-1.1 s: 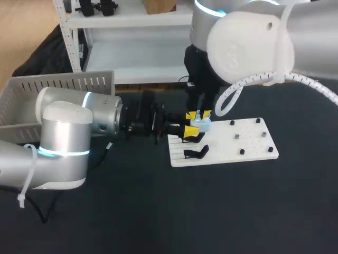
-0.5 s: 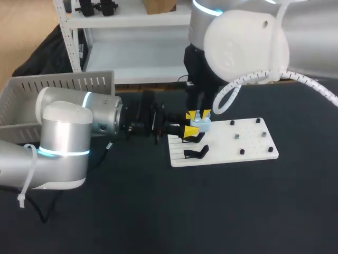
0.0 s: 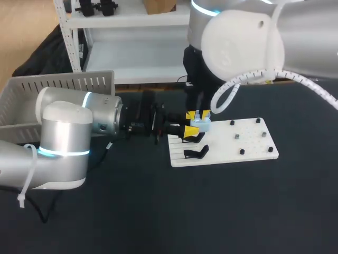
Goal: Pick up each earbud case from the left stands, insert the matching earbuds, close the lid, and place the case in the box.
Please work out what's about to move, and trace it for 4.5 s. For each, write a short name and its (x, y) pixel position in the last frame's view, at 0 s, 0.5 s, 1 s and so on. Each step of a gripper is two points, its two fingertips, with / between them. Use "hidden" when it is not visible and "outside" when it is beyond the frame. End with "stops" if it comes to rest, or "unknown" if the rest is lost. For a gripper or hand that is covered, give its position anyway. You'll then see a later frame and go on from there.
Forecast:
light blue earbud case: (201, 122) (201, 122) (201, 122) (201, 122) (201, 122) (201, 122) (201, 123) (200, 122) (177, 102) (134, 90)
robot's left gripper: (198, 123)/(198, 129) (198, 123)/(198, 129) (199, 123)/(198, 129) (198, 123)/(198, 129) (198, 123)/(198, 129) (198, 123)/(198, 129) (198, 123)/(198, 129) (198, 123)/(198, 129) (178, 102)/(178, 108) (130, 89)/(133, 93)
robot's right gripper: (195, 118)/(201, 117) (195, 119)/(201, 118) (194, 120)/(201, 119) (188, 108)/(209, 108) (202, 99)/(235, 102) (205, 110)/(238, 113) (205, 117)/(238, 120) (211, 97)/(244, 102) (229, 105)/(262, 112) (229, 105)/(262, 112)

